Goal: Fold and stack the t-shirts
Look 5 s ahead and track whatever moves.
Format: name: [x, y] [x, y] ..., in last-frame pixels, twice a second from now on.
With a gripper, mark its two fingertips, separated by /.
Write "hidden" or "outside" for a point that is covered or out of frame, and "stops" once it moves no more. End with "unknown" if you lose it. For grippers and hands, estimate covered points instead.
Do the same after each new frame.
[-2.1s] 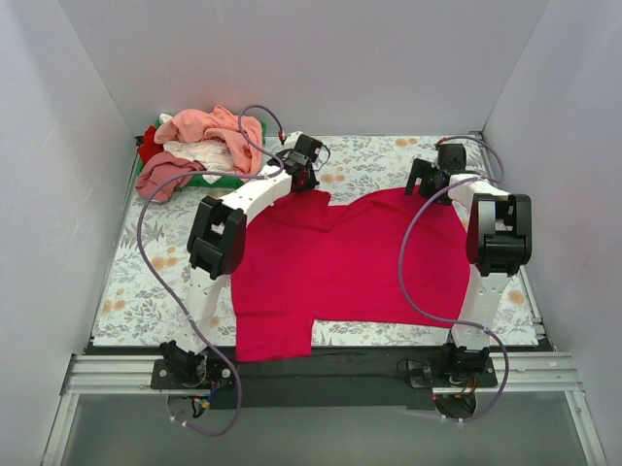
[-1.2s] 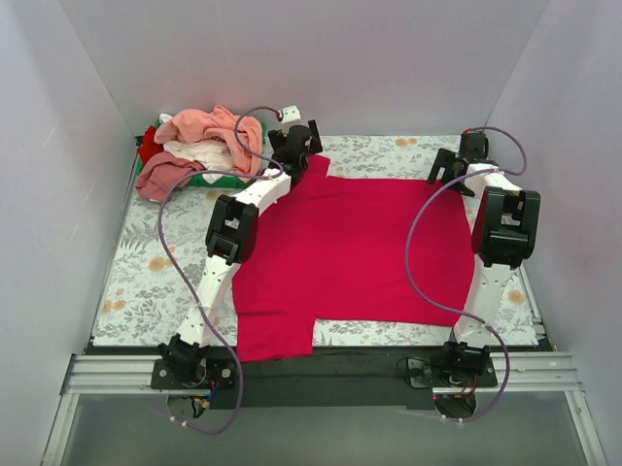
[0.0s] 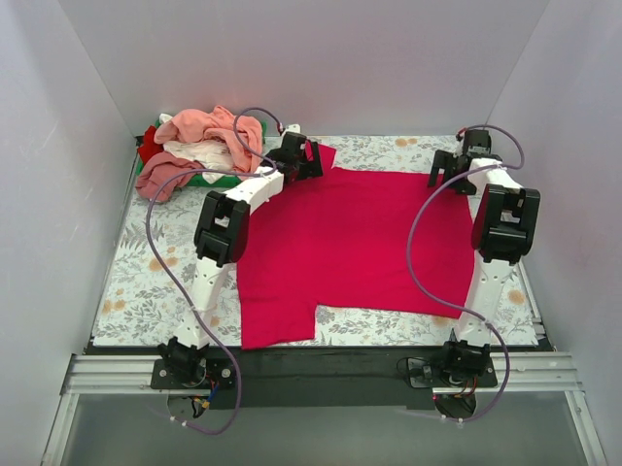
crimson t-shirt: [355, 244] [366, 226] [366, 225] [366, 225] [366, 225] [366, 225] [367, 224] [368, 223] [369, 221] [369, 219] [369, 211]
robot's left gripper: [291, 176]/[318, 171] [298, 165]/[323, 157] [296, 169]/[323, 158] [297, 281]/[331, 279] [262, 324]/[293, 317] [266, 325]/[279, 321] [278, 317]/[280, 317] [292, 297]/[294, 296] [291, 284]/[293, 283] [287, 262]/[289, 261] [291, 227]/[293, 226]
robot's right gripper: [430, 187]/[456, 194] [440, 166]/[465, 173] [449, 157]/[477, 167] [438, 230]/[464, 246] [442, 241]/[469, 258] [451, 246]/[478, 264] [466, 261]/[492, 283] [473, 273]/[490, 293] [477, 276]/[481, 282] [473, 272]/[473, 272] [473, 251]/[473, 251]

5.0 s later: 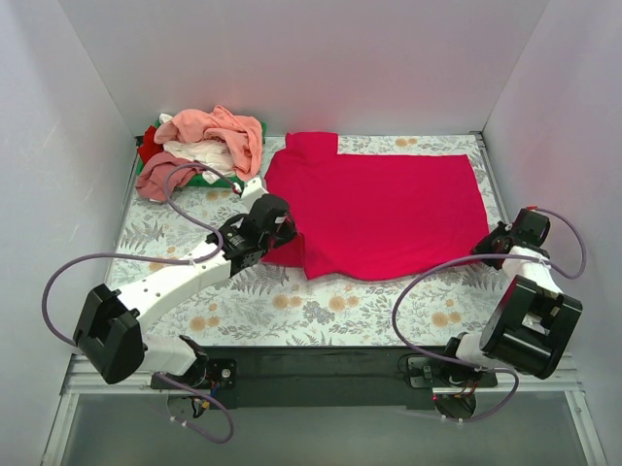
crimson t-shirt: [369, 211] [370, 201] [370, 198] stops
robot's left gripper: [291, 227]/[293, 226] [285, 202]/[286, 201] [280, 186]/[281, 185] [271, 176]/[291, 165] [262, 226]/[284, 211] [267, 238]/[288, 222] [266, 238]/[286, 222] stops
robot's right gripper: [473, 251]/[473, 251] [472, 225]/[472, 225] [469, 213]/[469, 213] [457, 195]/[481, 210] [360, 202]/[386, 193] [301, 219]/[309, 212] [304, 223]/[309, 218] [307, 213]/[307, 213] [313, 192]/[313, 192] [326, 178]/[331, 175] [314, 193]/[328, 185]

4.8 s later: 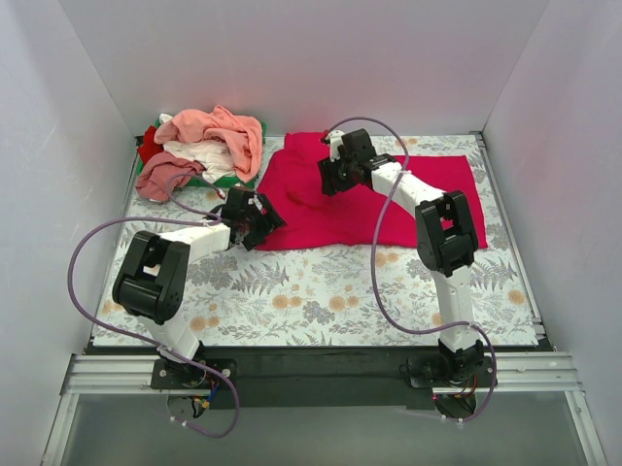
crimson t-shirt: [366, 197] [366, 198] [366, 198] [366, 198] [364, 199] [363, 200] [356, 221] [355, 249] stops
robot's left gripper: [264, 241]/[284, 225] [263, 243]/[284, 227] [263, 243]/[283, 227] [263, 243]/[283, 228] [259, 247]/[281, 232] [274, 227]/[296, 213] [268, 251]/[289, 236] [260, 287]/[283, 271] [275, 208]/[301, 194] [273, 168]/[300, 161] [271, 166]/[290, 163]
robot's right gripper: [321, 192]/[335, 186] [312, 199]/[325, 192] [319, 192]/[319, 192] [328, 189]/[328, 189] [337, 188]/[366, 182] [412, 223]/[440, 230] [415, 237]/[442, 248] [421, 265]/[448, 280] [429, 240]/[458, 252] [423, 244]/[451, 256] [420, 244]/[448, 255]

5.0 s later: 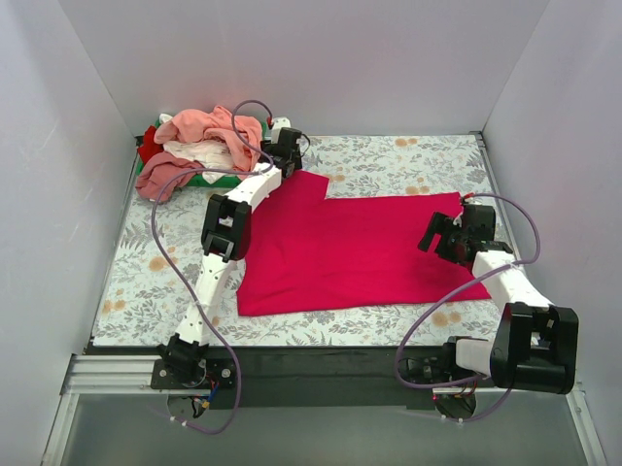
crimson t-shirt: [355, 249] [355, 249] [355, 249] [355, 249] [355, 249] [355, 250] [356, 252] [358, 257] [360, 264] [362, 267] [362, 269]
robot's left gripper: [272, 165]/[290, 163] [280, 163]/[283, 162] [280, 168]/[282, 168] [285, 171]/[287, 171] [282, 173]/[284, 173] [280, 179]/[282, 179] [275, 181]/[277, 181] [274, 202]/[275, 201] [263, 218]/[264, 217] [258, 234]/[259, 233] [246, 272]/[259, 266]
robot's right gripper: [420, 245]/[448, 255] [419, 245]/[448, 256] [430, 214]/[459, 226] [448, 192]/[473, 199] [455, 200]/[467, 203] [460, 203]/[460, 203] [460, 205]/[460, 205] [464, 216]/[464, 216] [471, 217]/[471, 217] [473, 220]/[473, 220] [474, 242]/[492, 247]

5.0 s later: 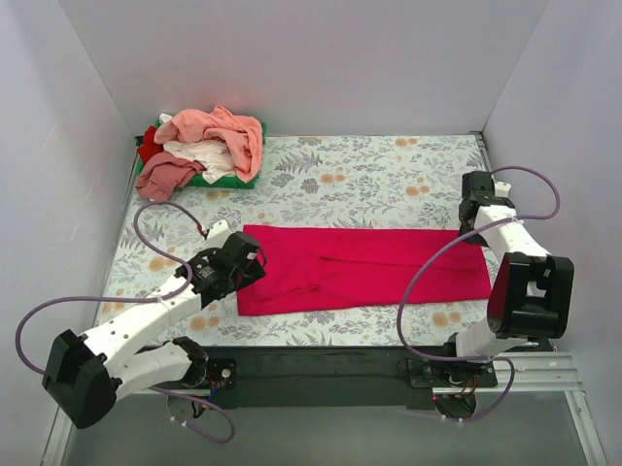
crimson t-shirt: [363, 269] [363, 269] [366, 261] [364, 252] [359, 263] [364, 259] [365, 258] [356, 243] [352, 235] stops
robot's left gripper: [243, 277]/[259, 269] [249, 280]/[279, 266] [280, 256]/[308, 244] [319, 185]/[344, 176] [340, 176]/[358, 162] [341, 174]/[359, 159] [292, 156]/[319, 147] [286, 261]/[313, 251] [292, 300]/[318, 292] [300, 330]/[318, 326] [314, 325]/[318, 324]
robot's right gripper: [475, 243]/[496, 248] [435, 228]/[466, 239] [407, 249]/[432, 258] [365, 292]/[388, 294] [344, 324]/[366, 317] [343, 270]/[373, 263] [338, 245]/[368, 238] [328, 229]/[356, 224] [330, 221]/[358, 216] [366, 306]/[393, 305] [371, 321]/[388, 321]

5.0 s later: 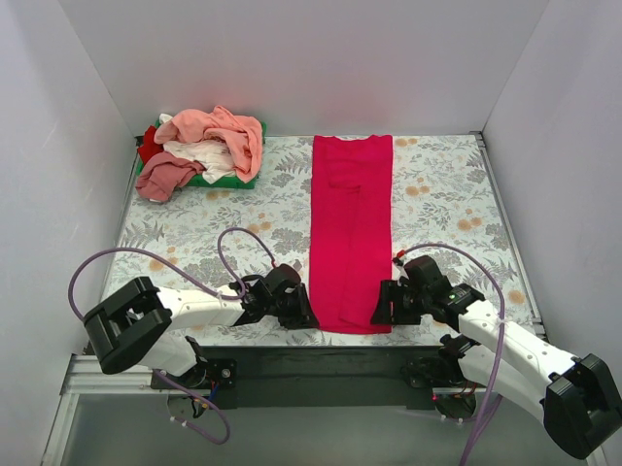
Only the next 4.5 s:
crimson t-shirt: [351, 234] [351, 231] [351, 211] [351, 199] [351, 195] [351, 194] [351, 194] [351, 194] [348, 205] [339, 240]
robot's left gripper: [314, 325]/[318, 324] [313, 322]/[315, 322] [330, 258]/[332, 258] [330, 209]/[332, 208] [323, 201]/[325, 200] [309, 197]/[333, 189] [296, 235]/[322, 225] [308, 246]/[316, 243] [311, 250]/[313, 249] [297, 291]/[299, 290]
robot's right gripper: [371, 321]/[388, 321] [381, 324]/[381, 324] [375, 255]/[375, 255] [381, 212]/[381, 212] [377, 197]/[377, 197] [372, 185]/[398, 191] [379, 236]/[404, 242] [379, 249]/[392, 252] [384, 253]/[384, 253] [375, 300]/[375, 300]

